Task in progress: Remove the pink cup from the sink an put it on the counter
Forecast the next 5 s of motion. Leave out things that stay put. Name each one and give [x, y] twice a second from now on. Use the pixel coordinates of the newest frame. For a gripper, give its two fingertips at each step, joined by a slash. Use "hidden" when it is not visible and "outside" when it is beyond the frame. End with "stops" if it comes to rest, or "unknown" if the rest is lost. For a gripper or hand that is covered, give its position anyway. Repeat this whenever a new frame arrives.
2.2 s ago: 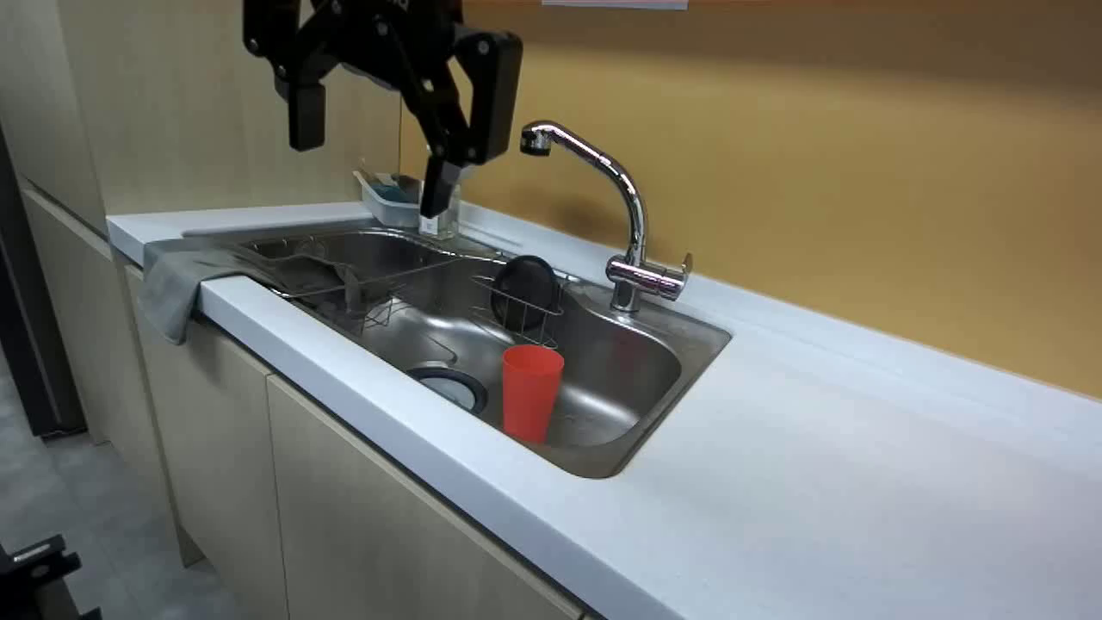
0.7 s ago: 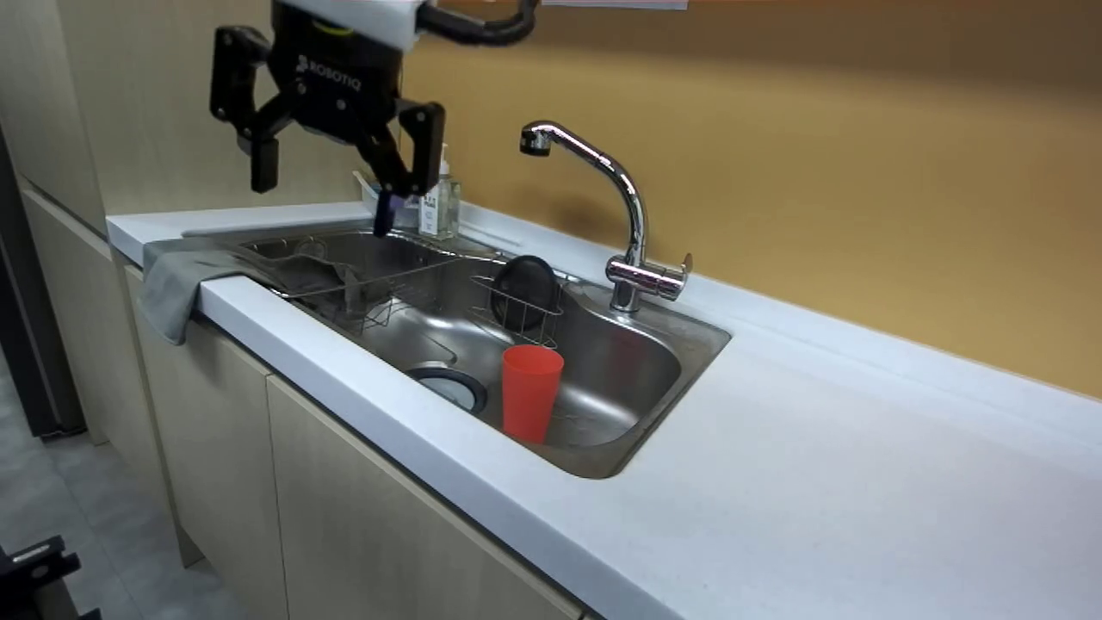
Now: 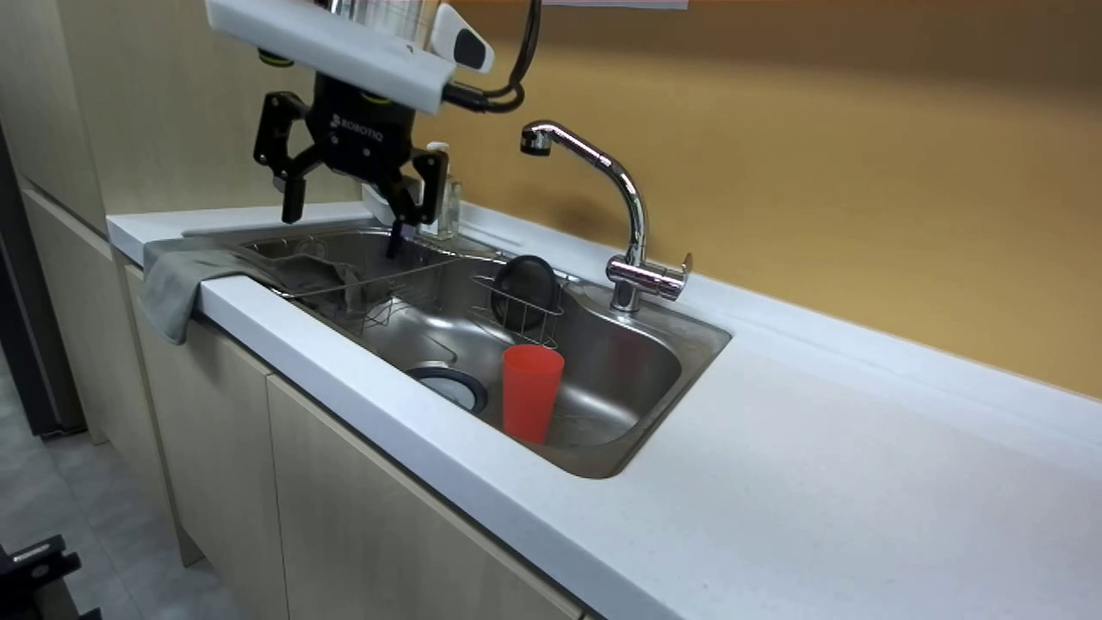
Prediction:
pink plastic cup: [530, 394] [530, 394] [530, 394] [530, 394] [530, 394] [530, 394] [530, 394] [538, 391] [564, 366] [593, 329] [628, 315]
black two-finger gripper: [291, 220]/[391, 257] [348, 253]/[434, 276] [413, 277]/[487, 289] [448, 292]/[517, 298] [454, 321]/[521, 327] [458, 351]/[522, 357] [474, 359]/[524, 362] [502, 358]/[524, 360] [534, 330]/[541, 330] [563, 293]/[570, 293] [598, 278]/[605, 278]

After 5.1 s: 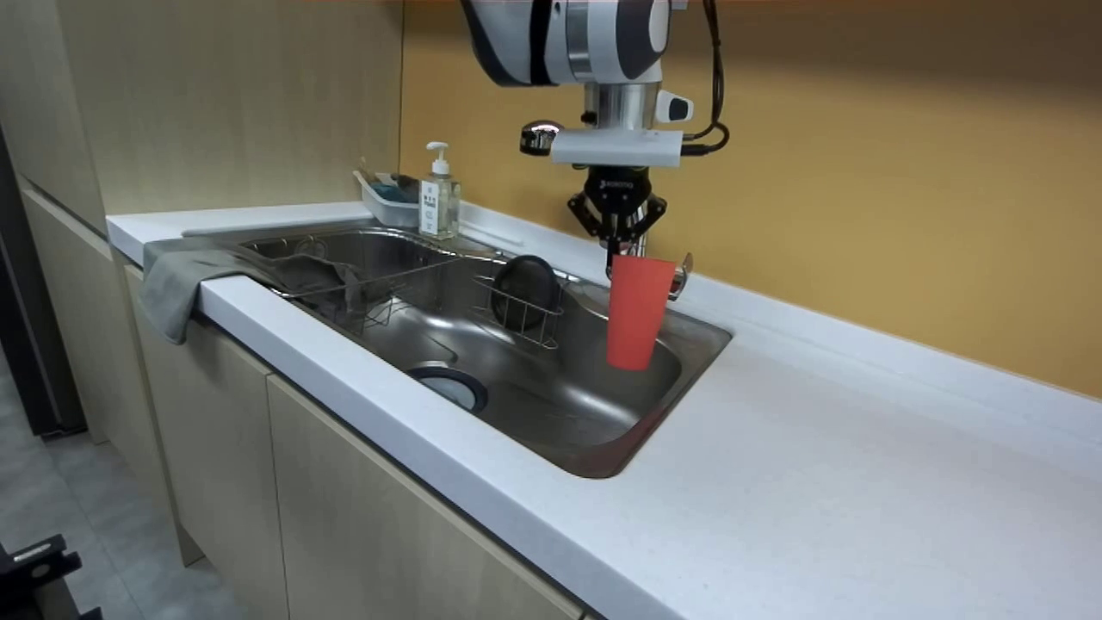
pink plastic cup: [637, 312] [704, 278] [771, 245] [850, 247] [861, 257] [982, 241] [962, 315] [779, 340] [770, 332] [784, 331] [790, 348]
black two-finger gripper: [608, 274]/[615, 274] [675, 232]/[683, 232] [742, 189]/[751, 191] [814, 187]/[824, 189] [823, 193]/[834, 195] [932, 150]/[950, 155] [920, 201]/[938, 210] [767, 250]/[781, 258] [758, 253]/[770, 260] [760, 261]/[772, 266] [754, 288]/[767, 291]

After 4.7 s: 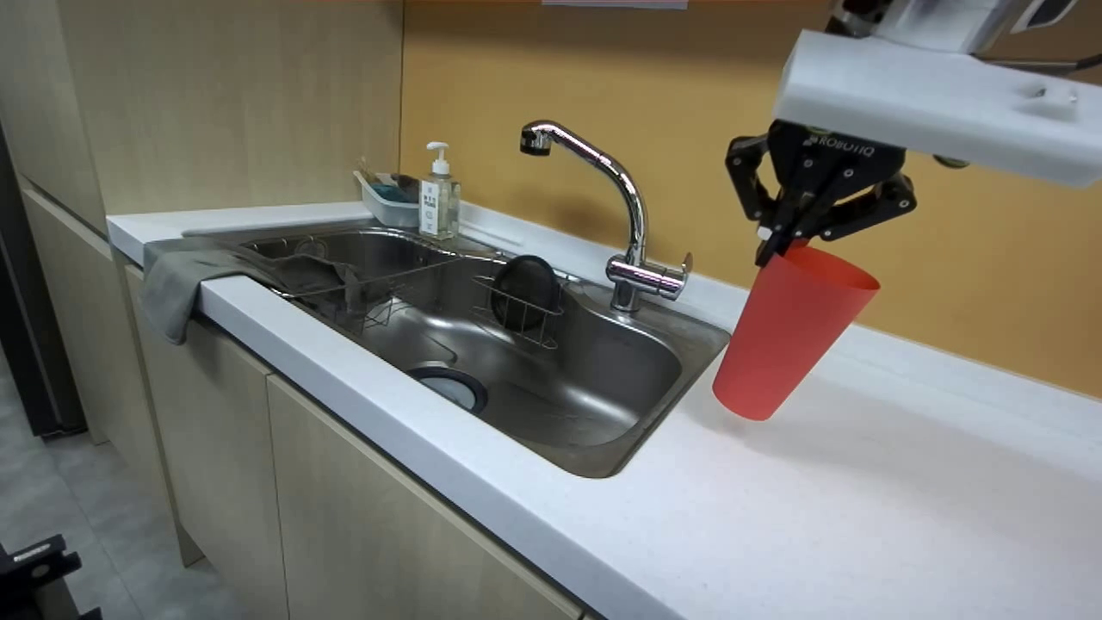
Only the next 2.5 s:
pink plastic cup: [789, 331] [790, 352] [788, 364] [786, 375] [790, 385] [797, 387]
black two-finger gripper: [761, 263]/[773, 269] [752, 294]/[766, 297] [748, 310]/[761, 312] [743, 323]/[758, 324] [738, 322]/[767, 322] [722, 282]/[803, 285]

